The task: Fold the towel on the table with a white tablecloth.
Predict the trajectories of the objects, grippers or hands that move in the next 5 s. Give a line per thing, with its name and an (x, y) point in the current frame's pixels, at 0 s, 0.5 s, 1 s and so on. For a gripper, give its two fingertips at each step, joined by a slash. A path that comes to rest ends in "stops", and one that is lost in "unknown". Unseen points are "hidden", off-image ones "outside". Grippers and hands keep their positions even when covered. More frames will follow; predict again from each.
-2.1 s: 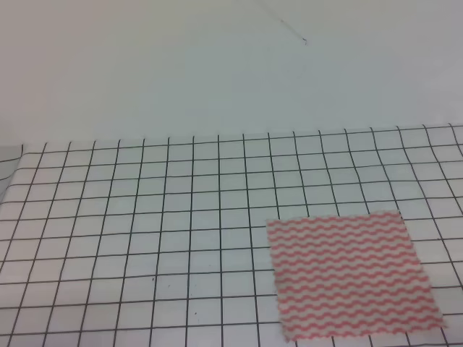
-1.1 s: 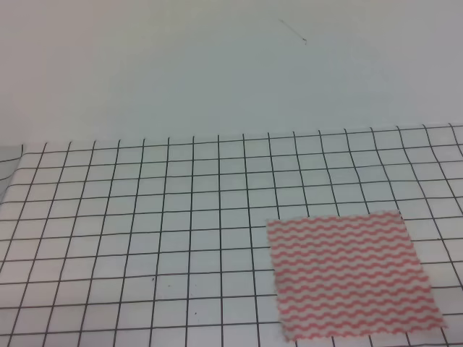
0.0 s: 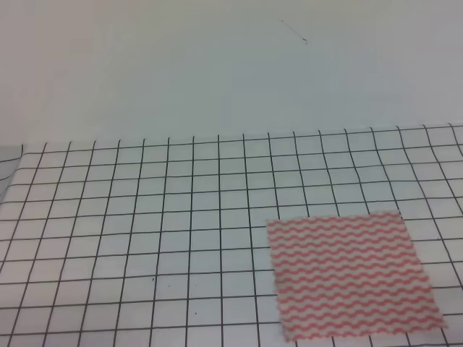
robot's left gripper: outside outside outside outside outside (44, 245)/(44, 245) (116, 245)/(116, 245) (196, 271)/(196, 271) (241, 288)/(241, 288) (248, 294)/(248, 294) (250, 295)/(250, 295)
robot's right gripper: outside outside outside outside outside outside outside outside (443, 314)/outside (428, 311)/outside (410, 304)/(454, 328)

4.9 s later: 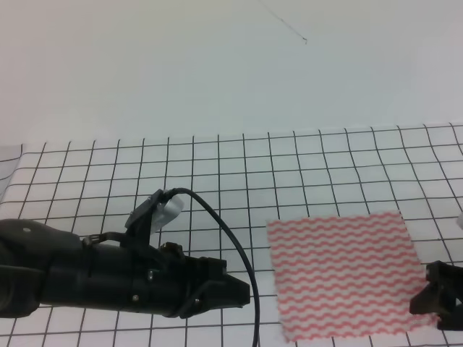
pink and white wavy-striped towel: (349, 275) (347, 274) (344, 262) (342, 250) (341, 242) (344, 240) (346, 239) stops
robot's left gripper: (250, 295)/(250, 295) (250, 296)/(251, 296) (250, 297)/(250, 297) (249, 299)/(250, 299) (249, 301)/(249, 301) (249, 301)/(249, 301) (249, 301)/(249, 301) (248, 302)/(249, 302) (249, 256)/(251, 256) (259, 215)/(261, 214) (249, 220)/(249, 220)
robot's right gripper: (413, 307)/(461, 332) (416, 297)/(432, 306) (413, 272)/(414, 273) (395, 237)/(396, 238) (389, 222)/(389, 223) (394, 221)/(395, 221) (389, 216)/(399, 222) (381, 179)/(407, 191) (376, 210)/(388, 211) (404, 217)/(408, 215) (400, 232)/(401, 232)

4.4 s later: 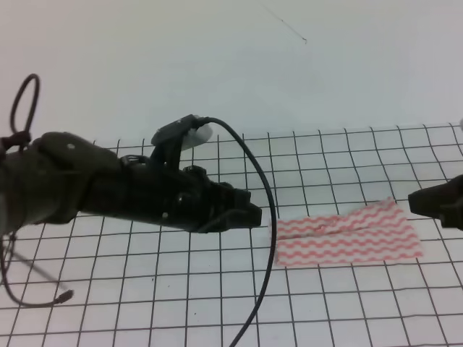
robot's left gripper: (258, 217)/(260, 217) (251, 216)/(252, 216) (261, 234)/(261, 234) (277, 251)/(277, 251) (287, 243)/(287, 243) (293, 209)/(293, 209) (296, 248)/(302, 246) (311, 242)/(321, 239) (299, 233)/(310, 232) (323, 258)/(335, 258) (350, 265)/(363, 265)
robot's right gripper: (399, 216)/(403, 214) (403, 230)/(404, 229) (395, 250)/(396, 250) (396, 251)/(397, 250) (396, 251)/(396, 250) (396, 248)/(397, 248) (397, 245)/(398, 244) (399, 247)/(400, 246) (401, 244)/(402, 243) (401, 241)/(402, 240) (402, 231)/(403, 230)

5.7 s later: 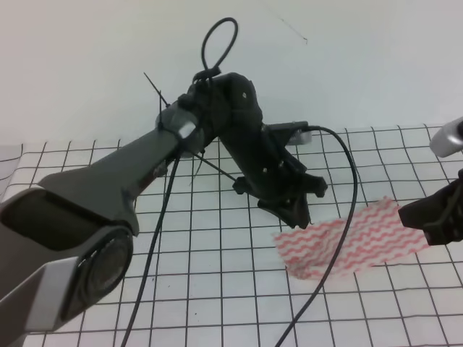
robot's left gripper: (309, 232)/(321, 233) (273, 167)/(280, 167) (245, 190)/(250, 191) (282, 226)/(296, 225) (300, 252)/(327, 255) (301, 253)/(331, 258) (305, 274)/(333, 276) (319, 259)/(322, 260) (307, 246)/(321, 249) (307, 254)/(336, 259) (316, 266)/(337, 270)
robot's right gripper: (401, 219)/(402, 218) (403, 217)/(404, 216) (404, 217)/(405, 217) (400, 218)/(401, 217) (396, 222)/(397, 221) (392, 223)/(393, 223) (390, 224)/(391, 224) stops

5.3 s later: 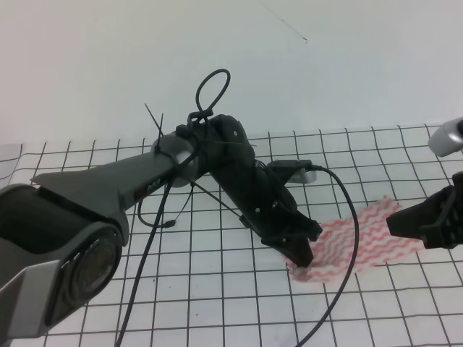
robot's left gripper: (321, 266)/(326, 266) (325, 251)/(325, 251) (317, 251)/(337, 256) (321, 256)/(348, 260) (322, 257)/(348, 261) (321, 264)/(344, 268) (320, 264)/(321, 265) (318, 252)/(318, 252) (311, 249)/(318, 251) (302, 249)/(329, 258) (302, 249)/(328, 258)

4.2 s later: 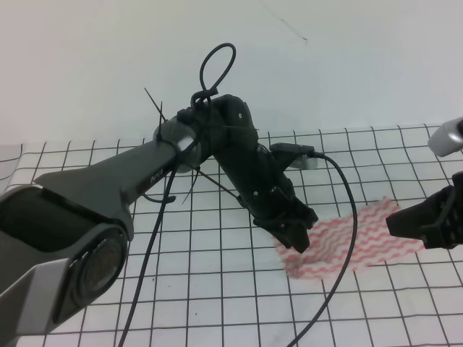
robot's left gripper: (306, 249)/(324, 254) (302, 249)/(329, 258) (302, 249)/(328, 258) (303, 246)/(331, 254) (313, 249)/(341, 255) (318, 264)/(332, 267) (327, 259)/(327, 259) (317, 244)/(317, 244) (313, 243)/(313, 243) (312, 242)/(312, 242) (312, 239)/(312, 239)
robot's right gripper: (388, 227)/(389, 226) (388, 227)/(389, 226) (388, 227)/(389, 226) (388, 227)/(389, 227) (388, 227)/(389, 227) (388, 227)/(389, 226) (388, 227)/(389, 226) (386, 231)/(387, 230) (386, 231)/(387, 231) (388, 230)/(389, 229) (386, 238)/(387, 237)

